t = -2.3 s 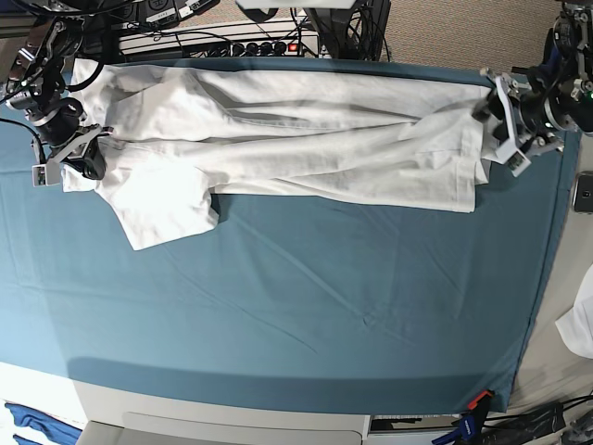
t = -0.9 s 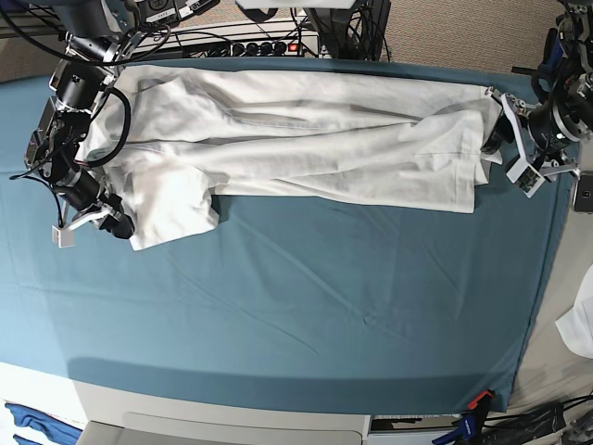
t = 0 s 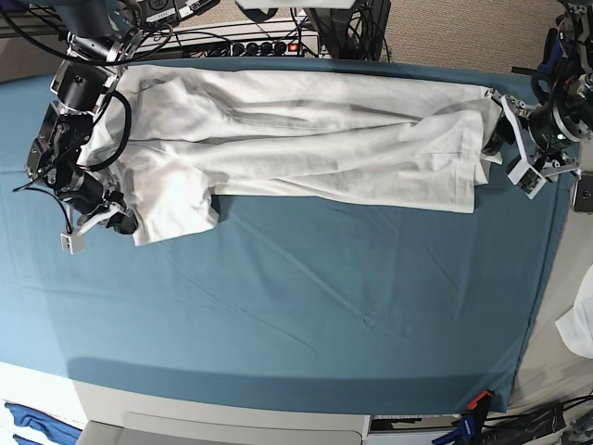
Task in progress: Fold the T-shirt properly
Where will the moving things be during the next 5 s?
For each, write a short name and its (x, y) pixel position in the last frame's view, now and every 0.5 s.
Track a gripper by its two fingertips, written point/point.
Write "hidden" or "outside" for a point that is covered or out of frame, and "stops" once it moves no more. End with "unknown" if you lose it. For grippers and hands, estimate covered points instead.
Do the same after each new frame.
robot's left gripper: (508, 172)/(486, 154) (505, 172)/(484, 154) (505, 172)/(483, 155) (504, 173)/(483, 156) (508, 175)/(487, 158) (524, 181)/(504, 178) (535, 165)/(520, 169) (511, 165)/(496, 168) (497, 164)/(483, 166) (480, 168)/(478, 168) (426, 160)/(424, 156)
robot's right gripper: (140, 220)/(139, 220) (124, 227)/(123, 227) (142, 172)/(140, 172) (164, 115)/(163, 116) (155, 105)/(143, 111) (121, 151)/(109, 152) stops

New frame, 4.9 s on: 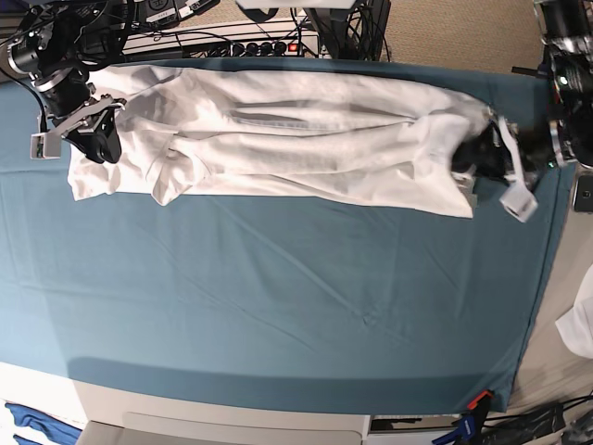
white T-shirt: (276, 136) (240, 135) (215, 134) (207, 134) stops
robot's left gripper: (452, 169)/(450, 167) (294, 133)/(292, 128) (217, 150)/(215, 146) (197, 157)/(194, 153) (217, 177)/(203, 150) (398, 177)/(397, 176) (344, 130)/(343, 129) (335, 137)/(335, 137) (329, 141)/(329, 140) (257, 119)/(257, 118) (202, 103)/(202, 103)

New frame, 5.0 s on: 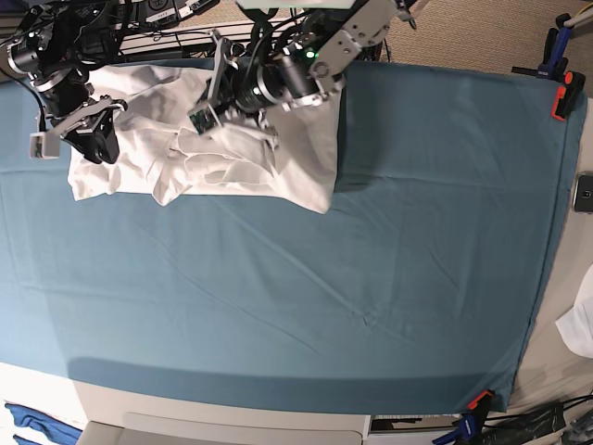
robot's left gripper: (201, 107)/(201, 107) (233, 158)/(233, 158) (319, 197)/(319, 197) (264, 139)/(263, 138) (231, 144)/(231, 143) (238, 153)/(238, 153) (239, 152)/(239, 151) (257, 154)/(247, 142) (262, 155)/(252, 143) (272, 164)/(261, 152) (290, 173)/(279, 161)
robot's right gripper: (120, 151)/(108, 152) (121, 151)/(108, 152) (121, 151)/(108, 152) (121, 152)/(108, 153) (120, 152)/(108, 153) (124, 155)/(107, 156) (188, 160)/(164, 169) (256, 148)/(229, 164) (250, 144)/(222, 156) (238, 158)/(235, 159) (205, 167)/(202, 168)

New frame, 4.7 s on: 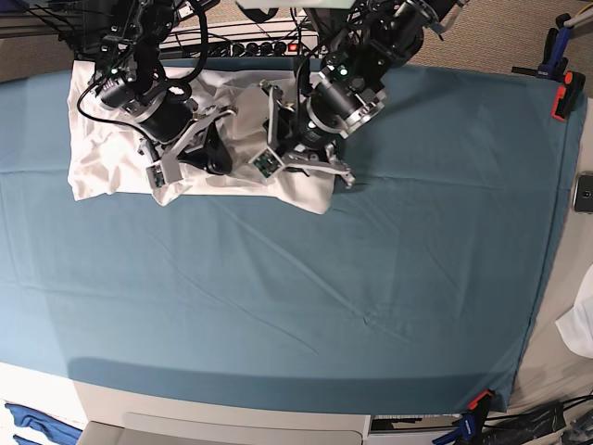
white T-shirt: (204, 134) (202, 135) (202, 134) (204, 134) (205, 134) (205, 134) (205, 134) (206, 134) (207, 135) (209, 138) (238, 145)
robot's left gripper: (283, 170)/(272, 159) (290, 173)/(279, 161) (310, 165)/(300, 153) (331, 164)/(321, 153) (344, 179)/(333, 168) (344, 181)/(330, 167) (343, 181)/(329, 167) (342, 180)/(328, 166) (346, 185)/(331, 172) (395, 215)/(376, 206) (460, 190)/(442, 184)
robot's right gripper: (230, 160)/(228, 161) (204, 168)/(201, 168) (201, 161)/(186, 161) (125, 169)/(112, 165) (35, 146)/(19, 135) (43, 132)/(29, 119) (91, 140)/(86, 131) (105, 147)/(100, 140) (113, 147)/(112, 146) (105, 162)/(104, 162) (192, 162)/(190, 163)

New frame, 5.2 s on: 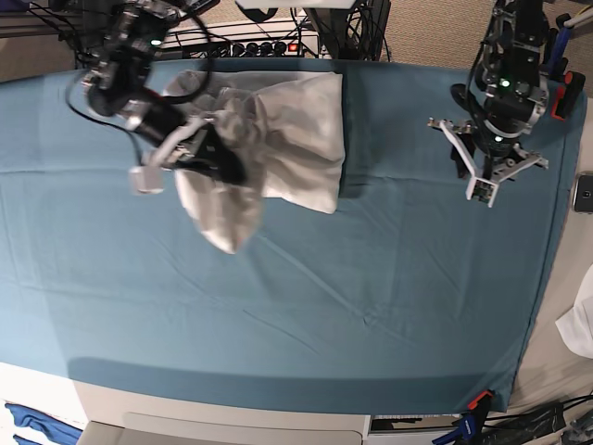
white T-shirt: (257, 148) (273, 146) stops
robot's left gripper: (479, 186)/(461, 180) (476, 185)/(458, 179) (474, 185)/(456, 179) (471, 187)/(454, 180) (463, 185)/(445, 178) (463, 185)/(445, 178) (486, 186)/(468, 179) (485, 189)/(467, 183) (485, 184)/(467, 178) (457, 123)/(441, 115) (391, 98)/(367, 83)
robot's right gripper: (242, 168)/(239, 169) (304, 158)/(301, 160) (335, 156)/(318, 170) (242, 199)/(236, 202) (155, 164)/(155, 164) (285, 104)/(284, 104) (267, 159)/(266, 160) (93, 181)/(73, 178) (169, 203)/(160, 201) (224, 195)/(220, 196) (228, 194)/(226, 194)

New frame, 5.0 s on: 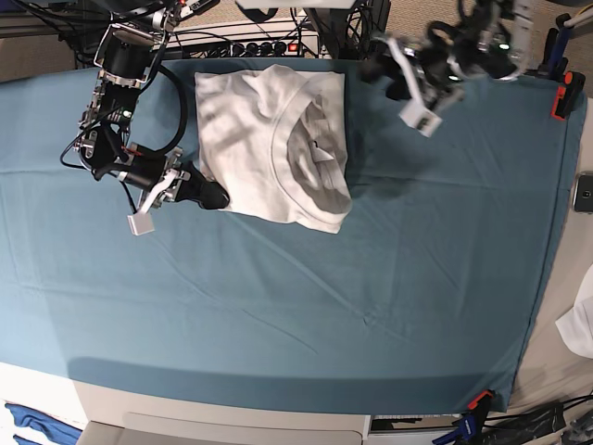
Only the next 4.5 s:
white T-shirt: (273, 146) (273, 146) (281, 150) (296, 154) (286, 143) (281, 141) stops
robot's left gripper: (391, 98)/(367, 83) (350, 98)/(328, 86) (369, 132)/(367, 130) (386, 191)/(384, 190) (341, 210)/(339, 209) (382, 238)/(368, 230) (588, 264)/(587, 263) outside outside outside
robot's right gripper: (228, 194)/(226, 194) (228, 194)/(226, 194) (225, 194)/(224, 194) (229, 135)/(226, 136) (242, 74)/(240, 75) (215, 84)/(199, 89) (0, 130)/outside outside outside outside

